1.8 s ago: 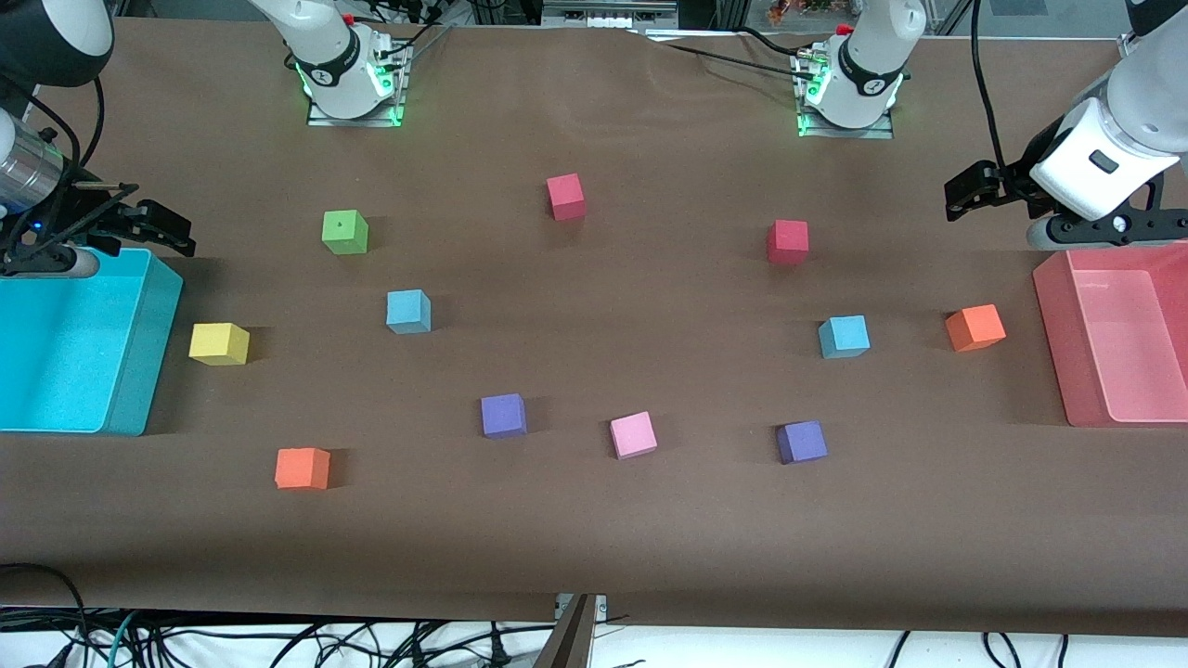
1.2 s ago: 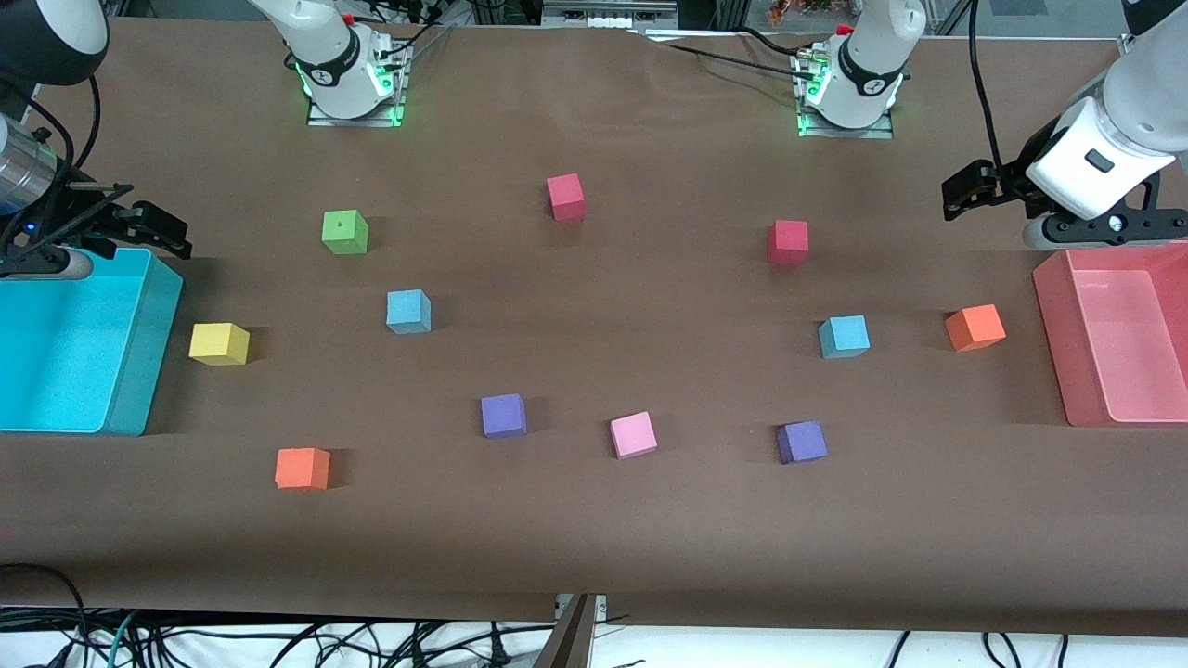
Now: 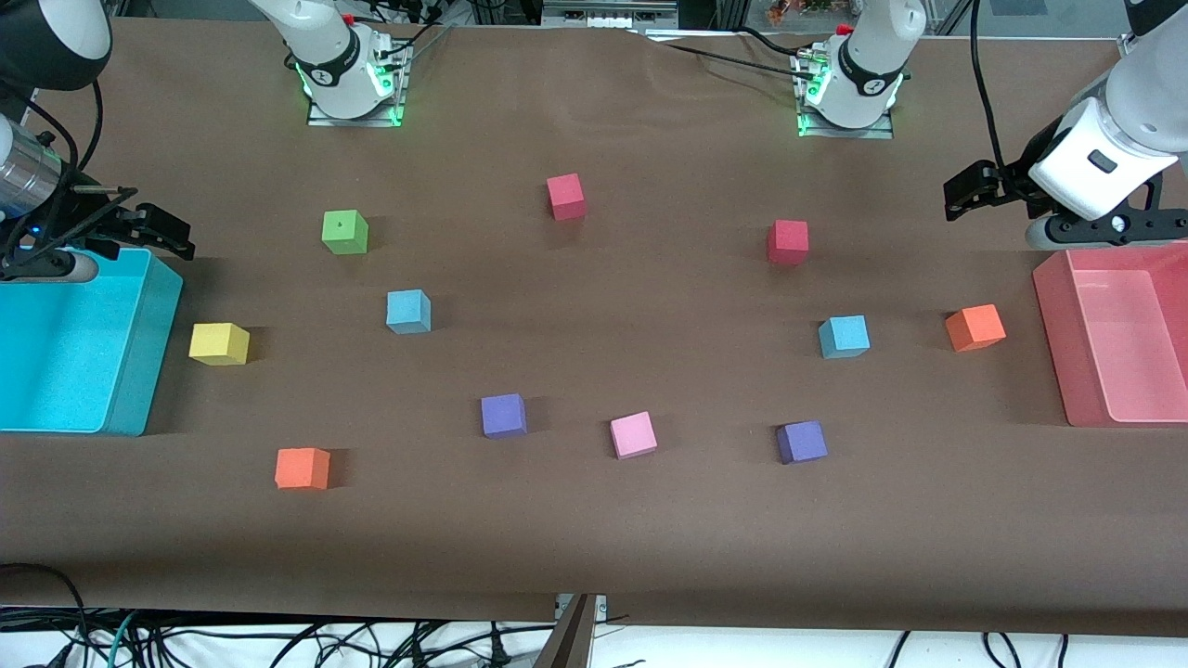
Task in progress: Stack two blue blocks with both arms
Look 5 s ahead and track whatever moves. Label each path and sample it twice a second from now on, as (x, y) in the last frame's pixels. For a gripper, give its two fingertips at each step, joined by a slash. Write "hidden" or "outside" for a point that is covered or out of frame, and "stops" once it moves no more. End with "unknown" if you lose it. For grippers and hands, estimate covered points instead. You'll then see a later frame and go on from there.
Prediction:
light blue block: (408, 312) (408, 312) (408, 312) (408, 312) (408, 312) (408, 312) (443, 314) (497, 319) (585, 330) (594, 332) (598, 332)
robot's left gripper: (950, 213)/(1025, 210) (951, 213)/(1026, 210) (951, 213)/(1026, 210) (951, 212)/(1026, 209) (950, 212)/(1025, 209) (947, 211)/(1022, 209) (950, 213)/(1025, 211) (933, 269)/(1003, 265) (894, 297)/(956, 295) (834, 342)/(883, 342) (828, 339)/(875, 339)
robot's right gripper: (121, 254)/(189, 254) (123, 255)/(192, 255) (244, 276)/(307, 273) (340, 304)/(393, 304) (378, 304)/(427, 303) (386, 315)/(431, 313) (396, 319)/(427, 318) (484, 318)/(517, 319) (570, 333)/(600, 334) (577, 329)/(621, 330) (556, 329)/(608, 328)

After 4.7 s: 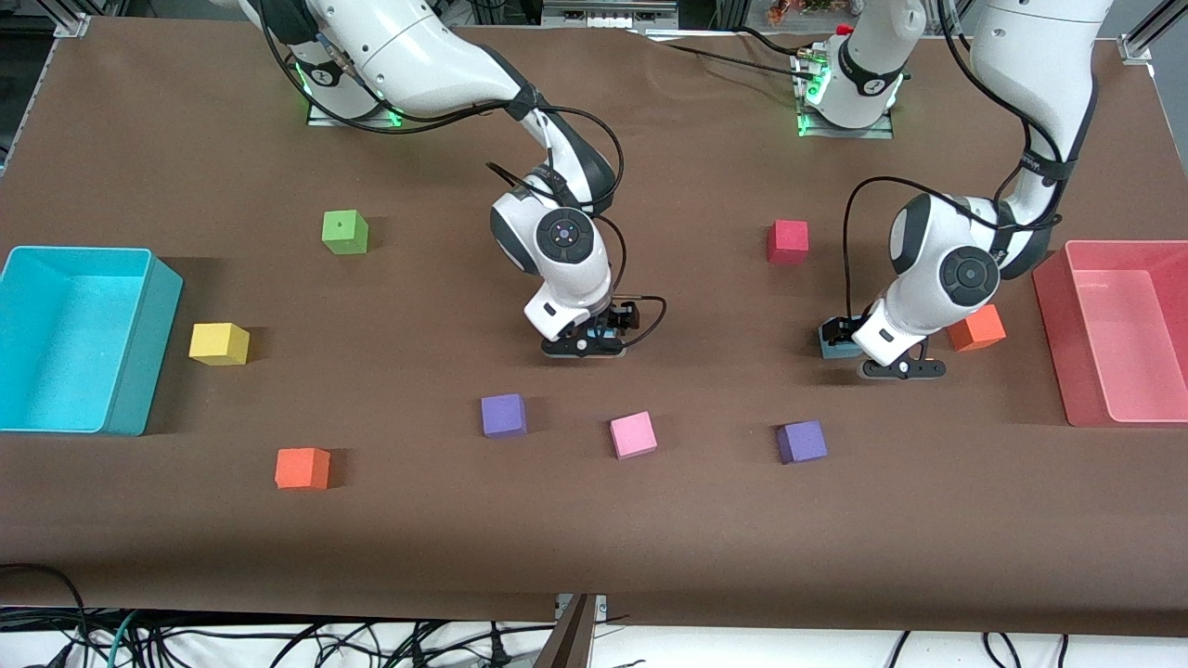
light blue block: (843, 336) (844, 336) (824, 332) (704, 305) (662, 311) (622, 318) (605, 321) (602, 318) (598, 314) stops
robot's left gripper: (831, 340)/(880, 340) (829, 339)/(871, 340) (817, 336)/(849, 339) (693, 303)/(727, 304) (621, 309)/(654, 309) (600, 329)/(632, 331) (599, 333)/(631, 334) (593, 329)/(625, 331) (588, 323)/(620, 325) (581, 311)/(612, 313) (581, 311)/(612, 312)
robot's right gripper: (571, 331)/(620, 332) (533, 327)/(587, 319) (547, 328)/(593, 306) (559, 334)/(593, 302) (554, 344)/(579, 303) (559, 345)/(581, 303) (563, 344)/(583, 301) stops

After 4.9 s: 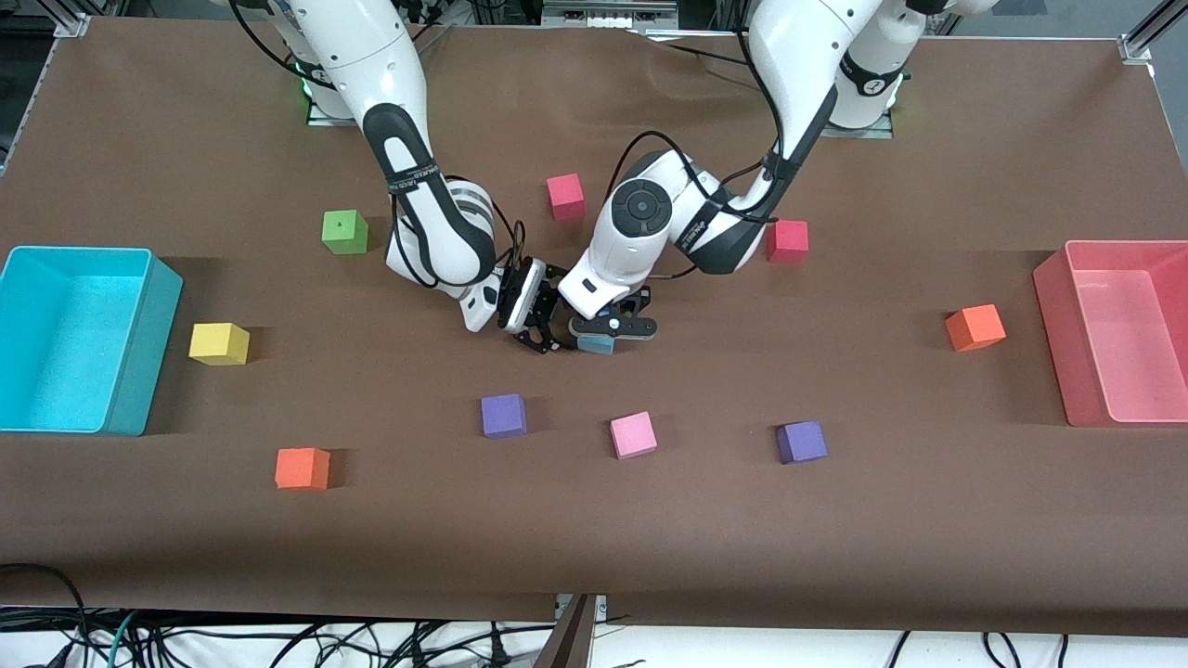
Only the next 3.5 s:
robot's left gripper: (581, 311)/(612, 312) (582, 314)/(617, 316) (577, 321)/(627, 322) (601, 310)/(656, 309) (689, 303)/(748, 293) (824, 255)/(890, 252) (918, 203)/(990, 204) (956, 205)/(1030, 207)
robot's right gripper: (572, 345)/(590, 301) (572, 345)/(590, 301) (571, 346)/(589, 302) (557, 335)/(576, 292) (528, 314)/(548, 270) (454, 293)/(475, 249) (317, 269)/(355, 236) (150, 253)/(213, 238)

